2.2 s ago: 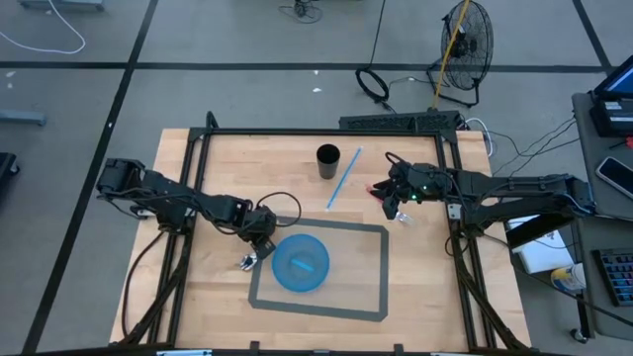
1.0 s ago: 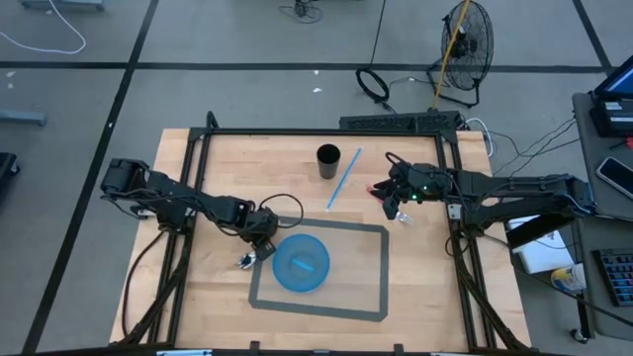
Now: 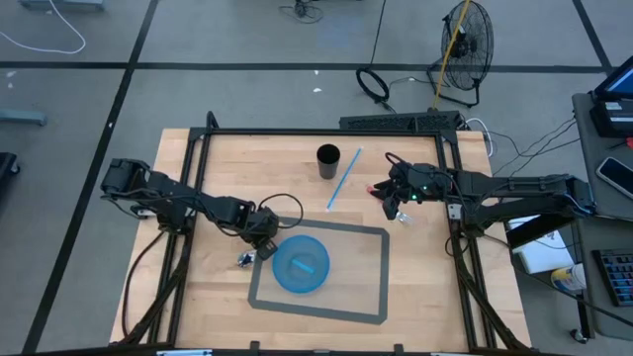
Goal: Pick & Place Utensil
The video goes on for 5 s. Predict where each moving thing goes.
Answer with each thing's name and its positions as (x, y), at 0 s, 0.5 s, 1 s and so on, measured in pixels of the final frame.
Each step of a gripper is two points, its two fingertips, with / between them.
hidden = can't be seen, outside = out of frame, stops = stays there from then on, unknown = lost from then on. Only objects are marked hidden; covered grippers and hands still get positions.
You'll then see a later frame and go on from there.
spoon with orange handle: (258, 245) (259, 244) (260, 243) (260, 243) (259, 240) (258, 237) (257, 234) (249, 232) (243, 229) stops
robot's left gripper: (261, 241)/(263, 243) (262, 239)/(262, 239) (260, 239)/(262, 241) (257, 240)/(261, 246) (256, 240)/(257, 242) (253, 237)/(254, 239) (250, 232)/(251, 233) (243, 229)/(244, 230) stops

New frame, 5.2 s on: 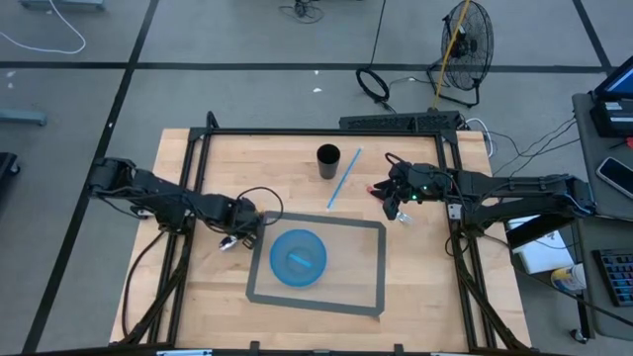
spoon with orange handle: (242, 230) (242, 226) (249, 221) (268, 207) (291, 202) (297, 206) (301, 224) (302, 234) stops
robot's left gripper: (239, 228)/(240, 229) (238, 222)/(240, 224) (244, 219)/(246, 220) (268, 205)/(270, 207) (293, 203)/(295, 204) (296, 204)/(298, 205) (302, 225)/(304, 226) (304, 233)/(305, 234) (303, 229)/(305, 230) (306, 235)/(307, 236) (304, 234)/(306, 236)
robot's right gripper: (370, 190)/(373, 185) (370, 190)/(373, 185) (370, 190)/(373, 185) (370, 190)/(373, 185) (370, 192)/(373, 187) (366, 196)/(367, 191) (365, 202)/(366, 196) stops

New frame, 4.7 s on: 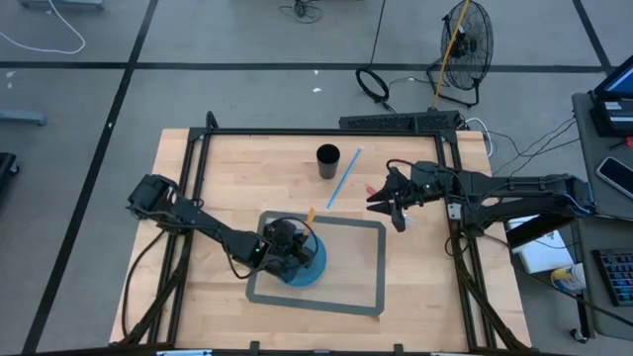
robot's left gripper: (305, 235)/(307, 236) (304, 235)/(307, 237) (302, 232)/(308, 236) (293, 217)/(297, 221) (270, 207)/(272, 213) (263, 220)/(265, 225) stops
robot's right gripper: (366, 206)/(366, 199) (366, 206)/(366, 199) (366, 206)/(366, 200) (366, 205)/(366, 199) (366, 214)/(366, 208) (363, 216)/(365, 211) (373, 204)/(377, 200) (380, 199)/(383, 194) (379, 200)/(385, 192) (383, 200)/(390, 193) (385, 204)/(392, 197)

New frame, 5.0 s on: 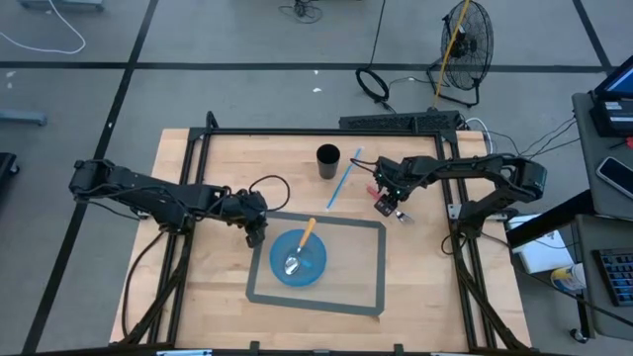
fork with pink handle: (389, 205) (392, 203) (390, 198) (388, 194) (382, 190) (360, 188) (346, 197) (335, 209) (329, 212) stops
robot's left gripper: (265, 220)/(267, 225) (265, 219)/(267, 224) (266, 222)/(268, 227) (266, 223)/(268, 228) (266, 223)/(268, 228) (266, 223)/(268, 228) (274, 222)/(276, 227) (298, 215)/(299, 220) (305, 200)/(306, 207) (315, 198)/(314, 210) (327, 200)/(326, 210)
robot's right gripper: (385, 204)/(392, 197) (390, 203)/(394, 200) (392, 201)/(393, 200) (387, 195)/(389, 194) (378, 187)/(380, 185) (354, 185)/(355, 184) (344, 196)/(344, 195) (330, 212)/(330, 210) (325, 213)/(325, 211) stops

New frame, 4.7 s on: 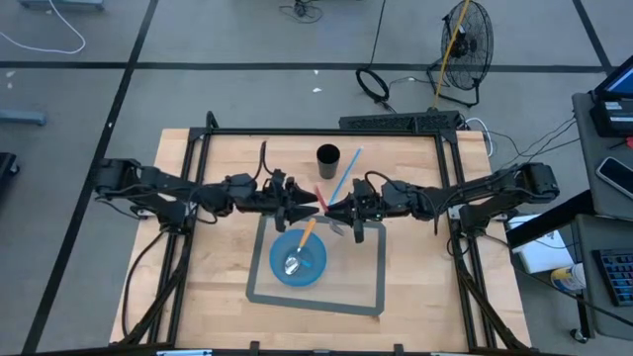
fork with pink handle: (327, 212) (327, 212) (327, 213) (327, 215) (326, 218) (323, 226) (308, 236) (296, 242) (291, 244) stops
robot's left gripper: (320, 198)/(318, 209) (327, 202)/(326, 209) (327, 202)/(327, 206) (327, 202)/(327, 205) (326, 207)/(326, 210) (325, 215)/(324, 218) (309, 229)/(308, 232) (299, 234)/(299, 237) (297, 233)/(297, 236) stops
robot's right gripper: (325, 211)/(325, 208) (325, 211)/(325, 209) (325, 211)/(325, 209) (325, 213)/(326, 208) (326, 218)/(326, 213) (327, 223)/(328, 212) (335, 225)/(336, 212) (351, 206)/(355, 194) (356, 201)/(360, 190) stops

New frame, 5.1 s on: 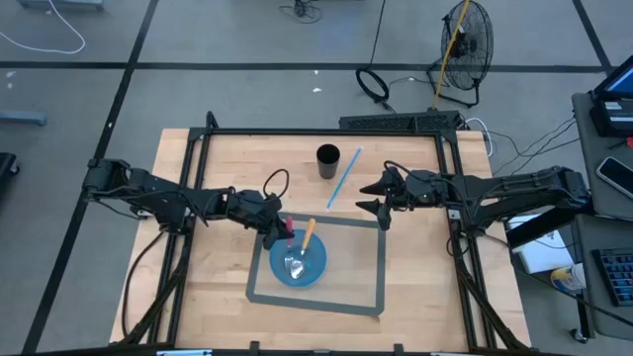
robot's left gripper: (292, 232)/(294, 236) (295, 230)/(296, 238) (296, 218)/(298, 226) (294, 216)/(297, 224) (292, 215)/(295, 223) (280, 213)/(285, 222) (268, 217)/(268, 217) (264, 224)/(264, 224) (263, 228)/(263, 228) (263, 235)/(263, 235) (261, 243)/(261, 243)

